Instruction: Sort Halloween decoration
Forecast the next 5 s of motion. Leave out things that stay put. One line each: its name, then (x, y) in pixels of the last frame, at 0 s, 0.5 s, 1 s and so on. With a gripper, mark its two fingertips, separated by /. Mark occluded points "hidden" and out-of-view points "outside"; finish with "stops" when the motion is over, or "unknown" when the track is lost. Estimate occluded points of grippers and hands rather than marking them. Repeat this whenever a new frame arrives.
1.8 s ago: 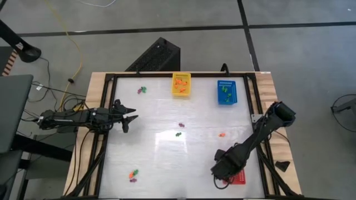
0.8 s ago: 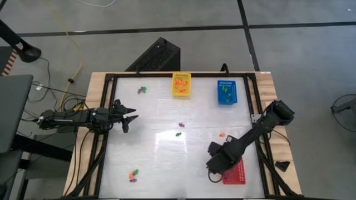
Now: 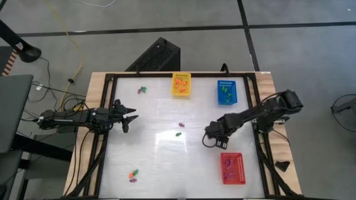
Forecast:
robot's right gripper: (222, 137)/(224, 131) (222, 138)/(223, 132) (218, 132)/(218, 131) (185, 110)/(185, 110) (187, 111)/(190, 108) (187, 118)/(192, 116) (186, 123)/(189, 122) (184, 119)/(184, 118) (184, 121)/(189, 118) (186, 127)/(192, 124) (190, 128)/(190, 127)

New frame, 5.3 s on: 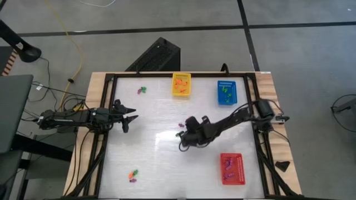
orange toy decoration: hidden (188, 122) hidden hidden hidden hidden hidden (179, 85) stops
robot's right gripper: (188, 123)/(189, 122) (182, 106)/(183, 105) (186, 126)/(186, 120) (188, 125)/(186, 119) (188, 126)/(186, 121) (186, 119)/(186, 119) (174, 91)/(174, 91) (178, 82)/(181, 78) (163, 123)/(165, 117) (140, 173)/(138, 164) (134, 177)/(131, 170)

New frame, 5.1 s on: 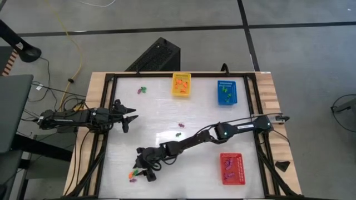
green toy decoration: (135, 173) (135, 173) (134, 171) (135, 166) hidden hidden hidden (228, 91) hidden (228, 91) (228, 91)
robot's right gripper: (135, 176)/(133, 169) (137, 177)/(134, 170) (136, 175)/(136, 173) (137, 164)/(136, 163) (165, 132)/(165, 132) (202, 87)/(203, 87) (225, 87)/(226, 86) (224, 89)/(229, 86) (169, 95)/(173, 91) (143, 95)/(148, 91) (144, 94)/(149, 91)

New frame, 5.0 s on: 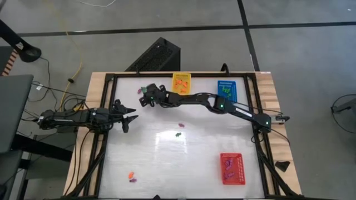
green toy decoration: (144, 88) (144, 88) (144, 88) (144, 88) (144, 88) hidden hidden hidden hidden hidden (222, 91)
robot's left gripper: (136, 110)/(138, 115) (136, 110)/(138, 115) (137, 110)/(138, 115) (133, 98)/(136, 101) (140, 89)/(144, 91) (142, 85)/(146, 89) (143, 86)/(146, 89) (146, 89)/(147, 89) (169, 88)/(169, 88) (209, 90)/(209, 90) (225, 91)/(225, 91)
robot's right gripper: (144, 94)/(149, 91) (144, 95)/(148, 93) (141, 92)/(145, 89) (145, 94)/(148, 90) (179, 91)/(183, 86) (195, 103)/(199, 98) (201, 104)/(204, 100) (199, 106)/(202, 102) (208, 119)/(212, 114) (212, 119)/(217, 115) (212, 122)/(216, 118)

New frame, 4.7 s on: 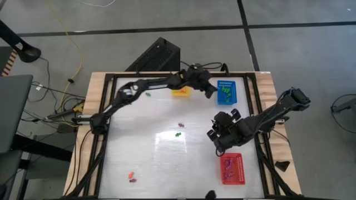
robot's left gripper: (218, 88)/(218, 88) (224, 89)/(224, 90) (221, 89)/(223, 91) (173, 74)/(175, 77) (144, 83)/(147, 87) (143, 108)/(144, 113) (136, 110)/(135, 115) (133, 106)/(133, 111) stops
robot's right gripper: (212, 120)/(216, 116) (212, 125)/(216, 121) (212, 125)/(216, 120) (210, 126)/(214, 122) (189, 132)/(192, 127) (186, 122)/(189, 118) (177, 115)/(180, 112) (172, 134)/(174, 129) (177, 136)/(178, 130) (177, 132)/(178, 126) (179, 128)/(181, 123)

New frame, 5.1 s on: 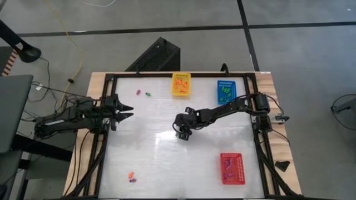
robot's right gripper: (179, 128)/(181, 123) (181, 125)/(181, 124) (196, 136)/(196, 136) (184, 123)/(189, 120) (181, 126)/(187, 122) (184, 125)/(185, 124) (194, 135)/(194, 135) (186, 146)/(187, 141) (183, 139)/(183, 133) (182, 137)/(181, 132) (185, 136)/(184, 134)

